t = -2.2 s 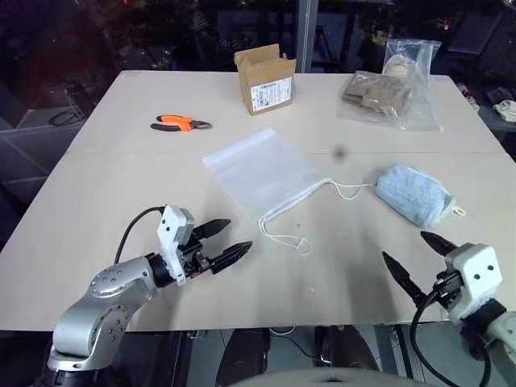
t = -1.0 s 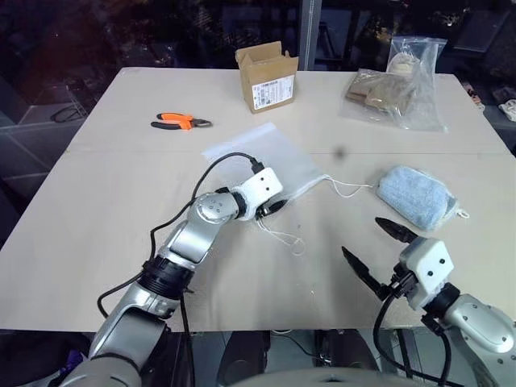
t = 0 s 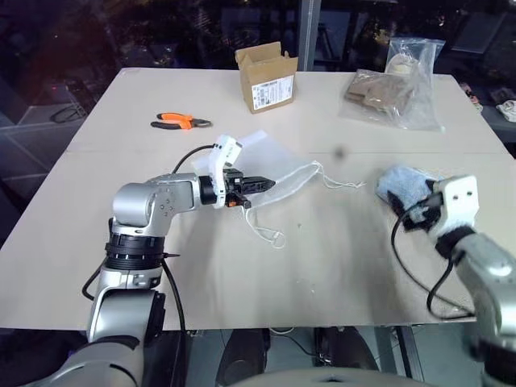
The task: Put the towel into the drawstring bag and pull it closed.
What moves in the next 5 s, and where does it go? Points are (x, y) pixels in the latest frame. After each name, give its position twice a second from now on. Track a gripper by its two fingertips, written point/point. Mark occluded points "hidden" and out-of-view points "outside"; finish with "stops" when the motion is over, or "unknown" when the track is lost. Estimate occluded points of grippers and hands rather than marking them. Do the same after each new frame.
white mesh drawstring bag: (258, 169) (258, 168) (259, 170) (260, 171) (256, 173) (256, 172) (250, 168) (239, 164) (235, 167) (238, 159) (240, 152)
light blue folded towel: (416, 196) (417, 196) (413, 187) (413, 180) (396, 180) (332, 185) (298, 190) (298, 195) (290, 194) (287, 191) (279, 189)
left gripper: (273, 181)/(276, 184) (273, 175)/(275, 178) (276, 177)/(278, 179) (276, 180)/(278, 183) (275, 183)/(277, 186) (278, 181)/(280, 184) (281, 175)/(284, 178) (281, 169)/(284, 172) (279, 161)/(281, 164) (280, 174)/(282, 177) (281, 195)/(283, 198)
right gripper: (387, 190)/(425, 179) (419, 192)/(449, 183) (411, 189)/(425, 185) (409, 181)/(418, 179) (393, 183)/(400, 181) (331, 189)/(338, 188) (305, 197)/(310, 195) (313, 203)/(317, 198) (306, 196)/(307, 191) (297, 196)/(300, 193) (290, 199)/(294, 196)

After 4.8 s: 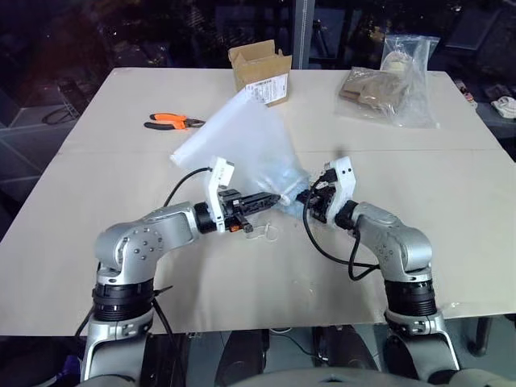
white mesh drawstring bag: (242, 148) (237, 158) (237, 165) (225, 149) (231, 123) (239, 128) (251, 163) (251, 168) (247, 167) (240, 155) (241, 169)
light blue folded towel: (285, 186) (268, 193) (268, 199) (259, 188) (265, 167) (264, 170) (279, 193) (276, 190) (268, 183) (263, 163) (259, 177)
left gripper: (278, 195)/(281, 198) (285, 194)/(288, 198) (275, 190)/(278, 192) (270, 187)/(273, 190) (293, 193)/(296, 196) (301, 182)/(303, 185) (285, 184)/(288, 187) (267, 170)/(270, 172) (274, 173)/(276, 176) (268, 180)/(270, 183) (264, 184)/(267, 187)
right gripper: (295, 198)/(299, 194) (283, 202)/(286, 199) (282, 210)/(295, 201) (271, 197)/(277, 192) (294, 182)/(298, 178) (289, 191)/(293, 186) (284, 204)/(306, 191) (300, 204)/(317, 191) (269, 202)/(283, 194) (277, 179)/(283, 171) (273, 200)/(284, 186)

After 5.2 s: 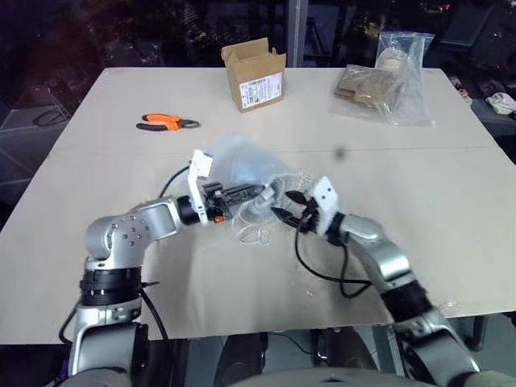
white mesh drawstring bag: (241, 174) (249, 173) (249, 172) (247, 171) (242, 170) (239, 170) (241, 140) (253, 106) (272, 133) (276, 151) (275, 177)
light blue folded towel: (258, 183) (255, 181) (251, 178) (248, 178) (249, 179) (252, 179) (249, 144) (251, 103) (270, 128) (275, 150) (274, 175)
left gripper: (263, 185)/(265, 189) (252, 157)/(255, 161) (246, 144)/(248, 147) (244, 139)/(249, 144) (226, 166)/(239, 177) (204, 204)/(215, 214) (181, 144)/(184, 148) (124, 66)/(127, 71) (129, 85)/(132, 90) (178, 137)/(182, 141) (210, 195)/(220, 210)
right gripper: (271, 208)/(285, 193) (291, 192)/(308, 178) (293, 183)/(303, 176) (303, 174)/(307, 170) (319, 163)/(323, 160) (327, 148)/(331, 145) (364, 95)/(368, 92) (435, 31)/(440, 27) (489, 59)/(493, 56) (432, 129)/(435, 126) (370, 232)/(380, 212)

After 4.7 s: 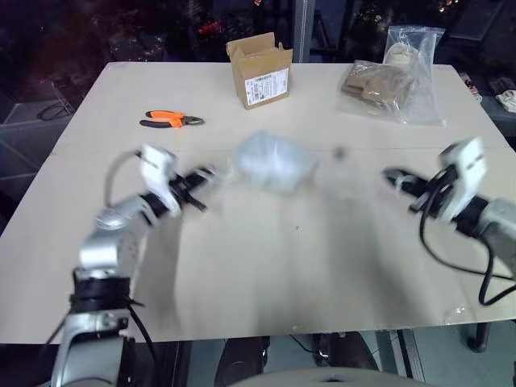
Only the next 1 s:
white mesh drawstring bag: (273, 162) (276, 186) (277, 188)
light blue folded towel: (273, 161) (275, 185) (276, 186)
left gripper: (211, 169)/(215, 173) (210, 213)/(223, 234) (191, 224)/(207, 250)
right gripper: (383, 173)/(386, 170) (362, 271)/(377, 240) (375, 281)/(394, 254)

